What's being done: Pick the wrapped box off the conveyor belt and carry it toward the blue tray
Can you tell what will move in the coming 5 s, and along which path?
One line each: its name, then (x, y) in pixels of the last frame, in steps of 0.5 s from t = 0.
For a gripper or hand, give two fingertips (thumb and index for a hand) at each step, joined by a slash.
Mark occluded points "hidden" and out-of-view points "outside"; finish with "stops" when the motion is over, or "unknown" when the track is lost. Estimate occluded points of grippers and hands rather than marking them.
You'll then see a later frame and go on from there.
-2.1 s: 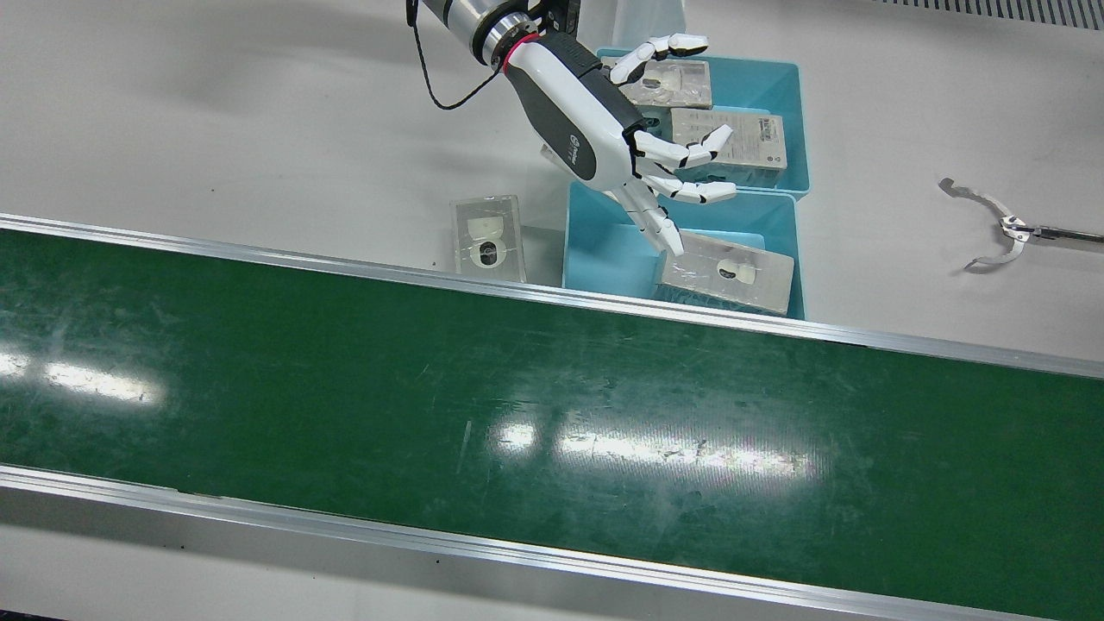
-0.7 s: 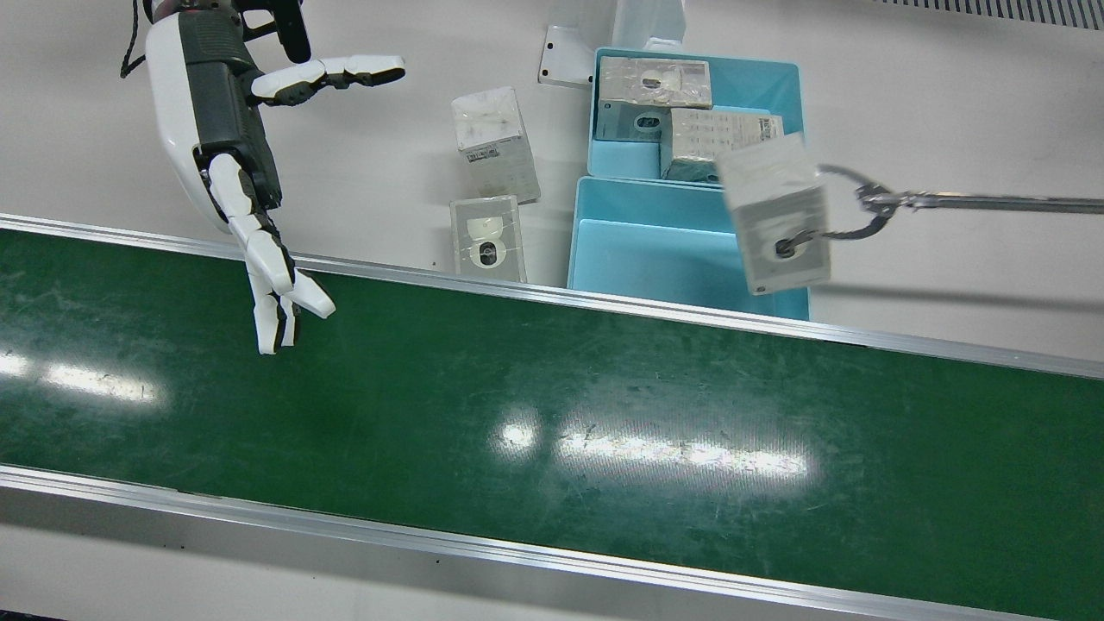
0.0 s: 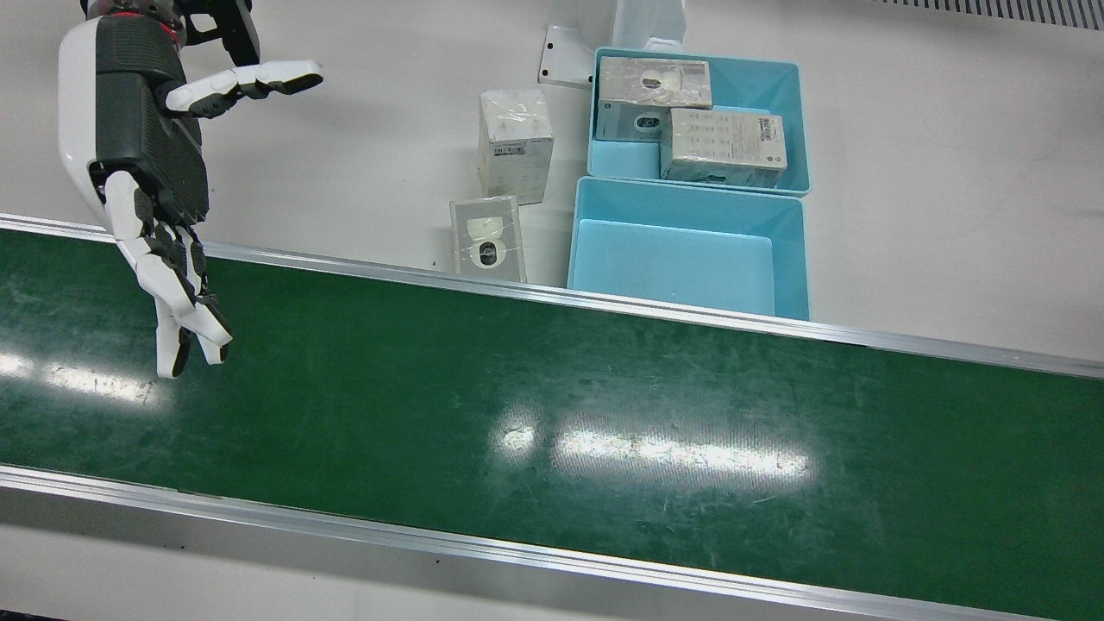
wrapped white box: hidden hidden hidden hidden (1101, 485) (1083, 478) (1061, 470) (1033, 463) (998, 456) (955, 450) (913, 443)
wrapped white box: (514, 147) (512, 148) (509, 150) (758, 142) (1010, 135) hidden hidden hidden hidden hidden hidden
wrapped box with printed text: (724, 147) (724, 147) (724, 147) (724, 147) (724, 147) (724, 147) (724, 147) (786, 99) (840, 57) hidden hidden
white and black robot hand: (321, 74)/(224, 357) (316, 88)/(223, 361) (317, 90)/(226, 361) (328, 98)/(239, 353) (339, 107)/(252, 345) (347, 126)/(269, 373) (355, 150)/(287, 412) (360, 158)/(292, 424) (343, 150)/(284, 425) (289, 120)/(264, 424) (261, 115)/(249, 428)
metal reacher claw: outside (928, 105)/(954, 193) (681, 92)/(678, 183) outside outside outside (781, 86)/(787, 169) (816, 54)/(816, 121) (857, 46)/(857, 104) (892, 104)/(903, 176) (916, 143)/(933, 224)

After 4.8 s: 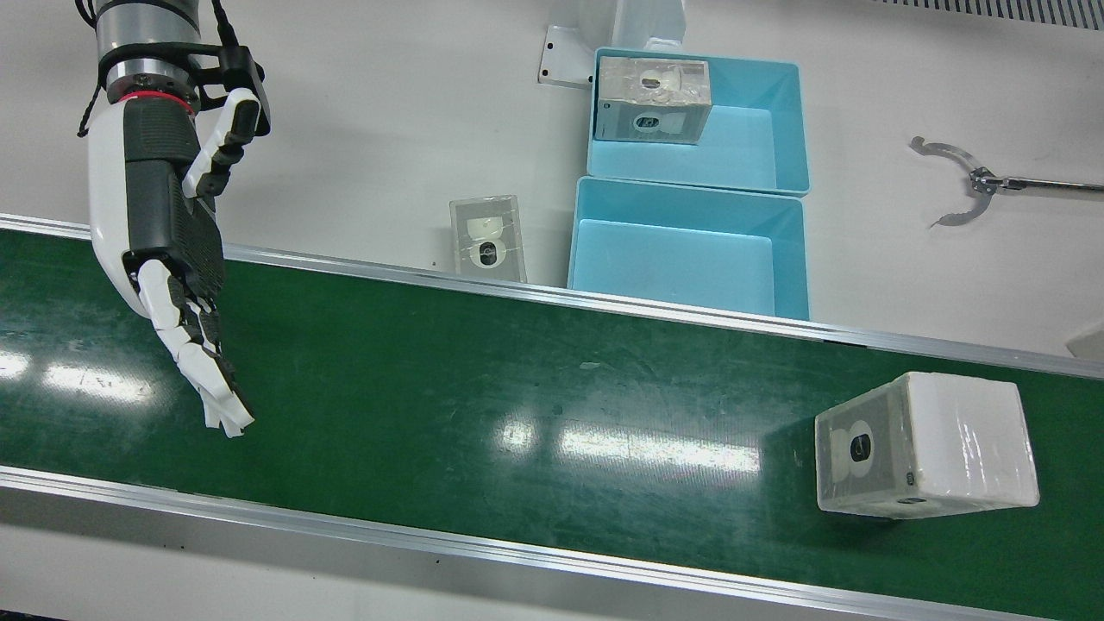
wrapped white box: (926, 445) (886, 440) (838, 434) (785, 426) (747, 420) (714, 414) (662, 407) (614, 400) (576, 395) (533, 390) (484, 385)
white and black robot hand: (252, 100)/(250, 423) (280, 144)/(245, 439) (315, 184)/(252, 448) (354, 221)/(266, 454) (362, 231)/(269, 456) (362, 233)/(269, 457) (386, 250)/(298, 477) (404, 262)/(321, 490) (411, 261)/(330, 489) (417, 264)/(339, 490) (421, 269)/(348, 493)

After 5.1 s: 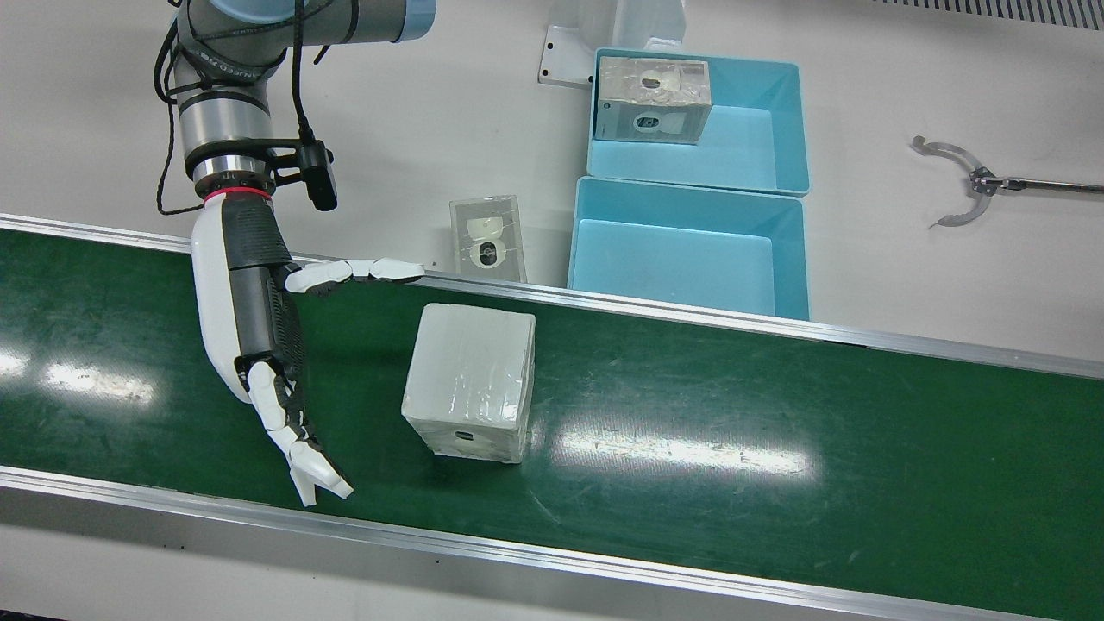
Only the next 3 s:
wrapped white box: (471, 383) (435, 378) (413, 367) (390, 356) (483, 236) (576, 134) (660, 132)
white and black robot hand: (423, 271)/(350, 493) (428, 274)/(357, 493) (424, 282)/(360, 462) (419, 290)/(364, 430) (491, 157)/(467, 316) (568, 41)/(573, 209) (668, 27)/(683, 146)

